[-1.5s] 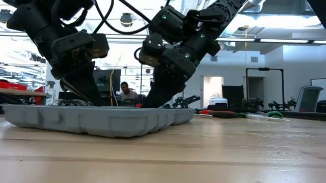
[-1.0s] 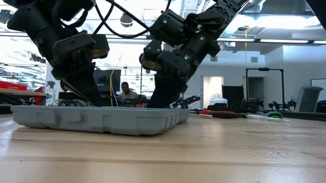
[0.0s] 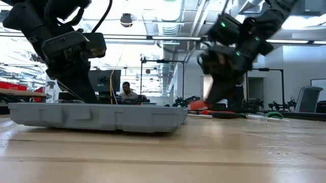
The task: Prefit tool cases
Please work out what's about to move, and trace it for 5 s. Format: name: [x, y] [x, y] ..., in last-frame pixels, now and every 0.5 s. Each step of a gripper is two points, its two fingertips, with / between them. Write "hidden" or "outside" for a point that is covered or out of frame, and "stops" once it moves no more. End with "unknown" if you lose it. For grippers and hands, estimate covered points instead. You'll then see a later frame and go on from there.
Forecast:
gray plastic tool case: [98, 117] [97, 119] [95, 120] [94, 121] [94, 121] [94, 121] [95, 121] [95, 121] [95, 121] [94, 122] [86, 123]
red bit holder: [199, 105] [204, 110] [210, 115] [214, 119] [214, 119] [214, 119] [214, 119] [214, 119] [212, 119] stops
left gripper: [98, 109]/[93, 107] [103, 99]/[97, 98] [109, 90]/[102, 89] [123, 83]/[116, 82] [171, 85]/[165, 84] [202, 93]/[197, 92] [200, 115]/[189, 112] [199, 115]/[162, 108] [199, 116]/[150, 107] [196, 116]/[147, 108] [197, 115]/[147, 107]
right gripper: [205, 104]/[210, 104] [212, 102]/[220, 105] [218, 99]/[231, 105] [223, 97]/[238, 105] [221, 97]/[235, 105] [224, 110]/[241, 111] [228, 117]/[251, 113] [228, 120]/[260, 114] [225, 120]/[262, 113] [222, 120]/[260, 113] [222, 120]/[259, 114]

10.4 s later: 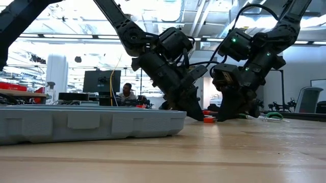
left gripper: [204, 121]/[158, 111] [203, 121]/[157, 111] [202, 120]/[157, 111] [200, 120]/[156, 111] [198, 121]/[154, 111] [198, 123]/[152, 111] [198, 123]/[151, 111] [199, 123]/[152, 111] [203, 123]/[155, 111] [192, 115]/[150, 100] [155, 103]/[126, 90]
right gripper: [218, 121]/[257, 117] [222, 121]/[260, 114] [219, 122]/[261, 117] [219, 121]/[261, 117] [221, 122]/[264, 118] [220, 122]/[262, 118] [217, 121]/[260, 119] [213, 120]/[257, 121] [212, 119]/[256, 121] [213, 118]/[256, 117] [213, 109]/[251, 110]

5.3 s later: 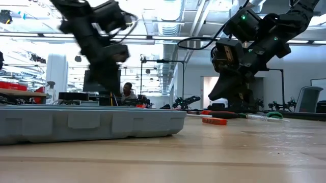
gray plastic tool case: [81, 123] [89, 129] [91, 135] [92, 138] [92, 138] [92, 138] [92, 138] [123, 132] [155, 125] [165, 124] [167, 125]
left gripper: [120, 97]/[99, 91] [93, 112]/[66, 107] [100, 112]/[80, 109] [87, 111]/[74, 108] [45, 107]/[39, 103] [35, 80]/[29, 75] [65, 89]/[55, 84] [98, 100]/[87, 97] [130, 111]/[120, 109] [147, 70]/[142, 68] [152, 50]/[149, 48]
right gripper: [209, 99]/[242, 108] [211, 101]/[243, 109] [211, 101]/[243, 109] [212, 103]/[244, 109] [214, 107]/[244, 110] [227, 84]/[239, 87] [232, 80]/[233, 85] [232, 84]/[235, 88] [233, 88]/[237, 90] [214, 59]/[218, 60] [206, 9]/[210, 10]

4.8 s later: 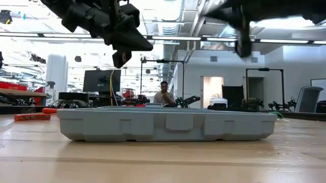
left gripper: [153, 49]/[150, 47] [152, 51]/[149, 49] [152, 50]/[149, 48] [152, 49]/[148, 47] [151, 50]/[148, 48] [150, 50]/[147, 48] [151, 50]/[147, 48] [134, 63]/[131, 61] [94, 75]/[90, 73] [66, 63]/[63, 61] [64, 64]/[67, 61]
right gripper: [202, 15]/[206, 16] [211, 0]/[215, 0] [205, 23]/[207, 27] [210, 36]/[212, 40] [214, 47]/[215, 51] [214, 47]/[215, 51] [214, 47]/[215, 51] [213, 47]/[215, 51] [213, 45]/[215, 50] [215, 43]/[216, 48] [206, 24]/[206, 35]

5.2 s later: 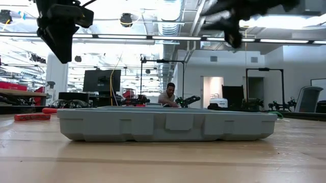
red bit holder: [32, 117] [32, 117] [32, 117] [32, 117] [30, 117] [28, 117] [43, 102] [91, 81] [129, 72] [139, 79] [119, 97]
left gripper: [65, 64]/[70, 61] [46, 78]/[53, 76] [40, 95]/[46, 93] [38, 111]/[41, 108] [32, 120]/[35, 116] [27, 120]/[30, 117] [42, 105]/[44, 103] [90, 81]/[90, 86] [128, 73]/[127, 81] [138, 82]/[138, 88] [117, 102]/[121, 105]
right gripper: [201, 14]/[201, 29] [227, 40]/[249, 35] [225, 52]/[254, 46] [233, 65]/[238, 57] [236, 71]/[231, 62] [236, 71]/[231, 63] [236, 70]/[232, 62] [239, 69]/[235, 60] [250, 74]/[249, 62] [258, 77]/[258, 63] [258, 77]/[258, 63]

